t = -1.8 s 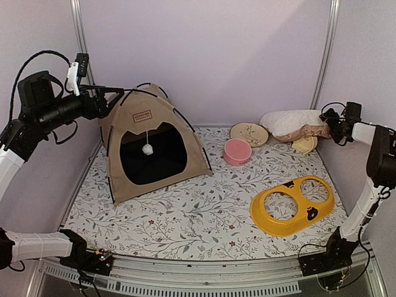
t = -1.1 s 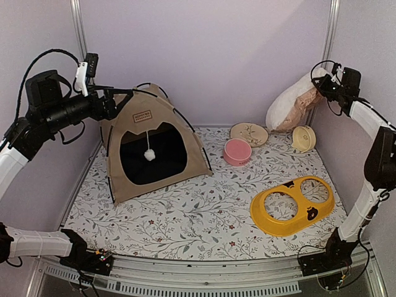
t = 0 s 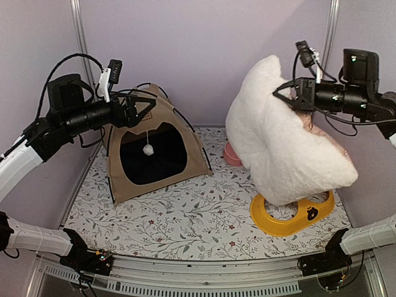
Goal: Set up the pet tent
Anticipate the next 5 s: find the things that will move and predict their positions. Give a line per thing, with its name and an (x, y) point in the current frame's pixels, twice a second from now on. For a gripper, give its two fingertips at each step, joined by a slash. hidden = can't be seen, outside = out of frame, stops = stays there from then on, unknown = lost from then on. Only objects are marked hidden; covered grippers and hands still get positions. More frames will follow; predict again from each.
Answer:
white and tan cushion: (285, 139) (220, 208) (207, 222) (210, 222) (215, 218) (221, 217) (221, 218) (218, 218) (216, 213) (213, 203) (210, 192)
yellow double bowl stand: (292, 205) (299, 204) stops
robot's left gripper: (138, 98)/(155, 102) (121, 129)/(139, 129) (137, 202)/(152, 205) (148, 234)/(168, 237) (183, 212)/(184, 213) (191, 203)/(191, 203) (194, 199)/(194, 199) (193, 197)/(193, 197) (180, 182)/(192, 181) (124, 120)/(142, 114) (93, 120)/(114, 115)
robot's right gripper: (270, 92)/(270, 92) (164, 200)/(178, 194) (212, 175)/(229, 171) (217, 193)/(232, 187) (214, 185)/(214, 185) (198, 197)/(211, 191) (196, 199)/(213, 191) (196, 208)/(210, 199) (203, 203)/(203, 202) (195, 197)/(196, 197) (194, 184)/(194, 184)

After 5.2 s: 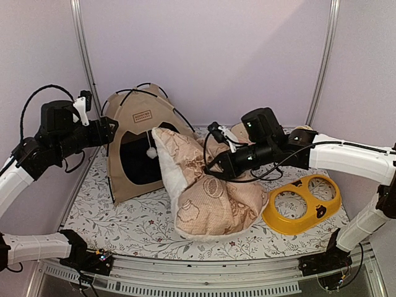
beige pet tent: (150, 145) (150, 145) (150, 145) (153, 144) (159, 151) (165, 154) (169, 155) stops
white and tan cushion: (209, 189) (203, 182) (175, 176) (168, 174) (188, 188) (186, 186) (188, 189) (186, 191) (183, 188) (181, 184) (182, 179)
robot's left gripper: (98, 127)/(117, 124) (93, 147)/(111, 142) (108, 146)/(120, 144) (123, 147)/(124, 147) (139, 159)/(140, 159) (153, 165)/(153, 165) (151, 164)/(151, 164) (150, 162)/(150, 162) (152, 163)/(152, 163) (154, 165)/(154, 165) (155, 164)/(155, 165)
robot's right gripper: (206, 171)/(206, 171) (204, 168)/(204, 168) (176, 165)/(176, 165) (161, 163)/(161, 162) (187, 169)/(188, 169) (178, 162)/(178, 162) (179, 164)/(196, 157) (205, 173)/(226, 166) (230, 219)/(249, 215) (208, 165)/(208, 165) (202, 164)/(212, 163)

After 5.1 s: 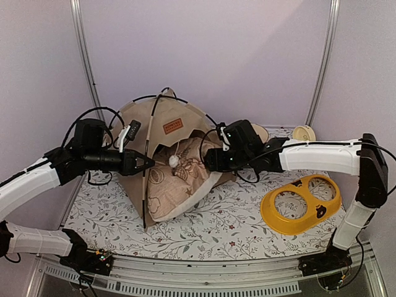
beige pet tent: (170, 154) (168, 153) (166, 152) (165, 151) (165, 149) (166, 151) (165, 152) (161, 151) (161, 150) (161, 150) (157, 148)
white and tan cushion: (182, 177) (180, 171) (175, 165) (174, 161) (180, 161) (179, 160) (175, 159) (176, 165) (174, 165) (171, 165) (166, 163)
robot's left gripper: (154, 163)/(154, 163) (152, 160)/(152, 160) (155, 160)/(155, 160) (159, 159)/(159, 160) (146, 153)/(146, 153) (150, 155)/(150, 155) (160, 161)/(160, 161) (151, 156)/(152, 156) (148, 154)/(148, 154) (145, 153)/(146, 153) (134, 148)/(135, 148)
robot's right gripper: (203, 162)/(219, 160) (212, 178)/(234, 172) (178, 203)/(192, 196) (168, 163)/(177, 161) (179, 181)/(198, 174) (206, 158)/(227, 159) (186, 143)/(186, 143) (199, 170)/(211, 169) (188, 149)/(203, 147) (187, 172)/(196, 170) (174, 156)/(188, 153)

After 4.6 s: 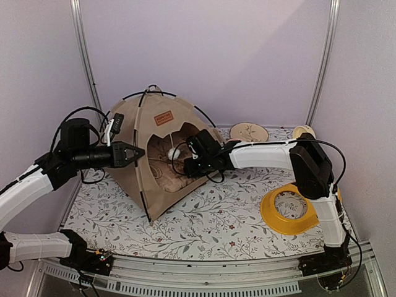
beige pet tent: (160, 150) (157, 148) (149, 144) (139, 137) (146, 143) (150, 152) (151, 157) (152, 158) (158, 159) (163, 160) (162, 153)
white and tan cushion: (170, 165) (165, 162) (156, 157) (146, 149) (157, 155) (162, 166) (162, 171) (163, 172) (168, 174) (173, 176) (171, 169)
robot's left gripper: (143, 152)/(143, 152) (135, 148)/(135, 148) (123, 146)/(123, 146) (115, 137)/(115, 137) (136, 142)/(136, 142) (142, 158)/(142, 158) (146, 169)/(145, 169) (145, 164)/(145, 164) (147, 167)/(147, 167) (150, 167)/(150, 167) (140, 158)/(141, 158)
robot's right gripper: (184, 171)/(195, 169) (170, 153)/(183, 150) (157, 175)/(167, 172) (160, 142)/(175, 138) (166, 147)/(182, 142) (165, 175)/(182, 167) (162, 183)/(183, 169) (166, 187)/(169, 185) (180, 161)/(181, 161) (175, 177)/(175, 177) (164, 166)/(179, 161)

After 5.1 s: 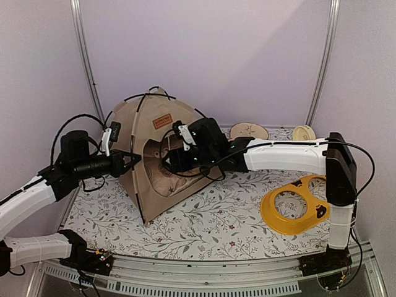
beige pet tent: (162, 152) (162, 150) (156, 143) (151, 140) (148, 141) stops
white and tan cushion: (171, 167) (170, 162) (159, 153) (152, 148) (148, 150) stops
yellow double bowl stand: (301, 204) (301, 204) (301, 204) (301, 204) (301, 204) (301, 204) (301, 204) (301, 204) (300, 205) (269, 199) (266, 199)
robot's left gripper: (139, 157)/(140, 157) (135, 152)/(136, 152) (124, 140)/(124, 140) (117, 133)/(117, 133) (107, 120)/(117, 122) (97, 106)/(114, 109) (141, 129)/(156, 135) (146, 129)/(162, 133) (145, 129)/(161, 133) (149, 129)/(164, 132) (143, 126)/(159, 129)
robot's right gripper: (164, 162)/(179, 158) (159, 185)/(169, 181) (148, 155)/(165, 148) (191, 135)/(208, 131) (224, 145)/(242, 144) (238, 150)/(259, 151) (262, 189)/(284, 192) (260, 204)/(281, 209) (249, 207)/(271, 210) (212, 189)/(234, 190) (202, 183)/(225, 182)

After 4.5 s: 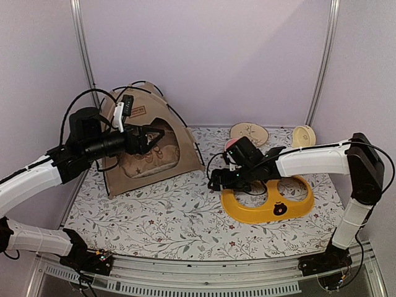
yellow double bowl stand: (267, 199) (266, 199) (266, 199) (266, 199) (264, 199) (248, 199) (243, 198) stops
robot's left gripper: (149, 130)/(164, 132) (144, 127)/(159, 129) (146, 129)/(162, 131) (147, 129)/(162, 131) (147, 129)/(162, 132) (147, 129)/(162, 131) (146, 127)/(160, 129) (136, 124)/(148, 126) (134, 130)/(147, 131) stops
robot's right gripper: (209, 187)/(230, 188) (204, 182)/(226, 181) (243, 171)/(266, 174) (266, 179)/(286, 184) (269, 183)/(288, 189) (237, 187)/(257, 189) (283, 138)/(303, 145) (304, 124)/(323, 129) (297, 129)/(314, 133) (298, 132)/(309, 135) (302, 132)/(308, 134)

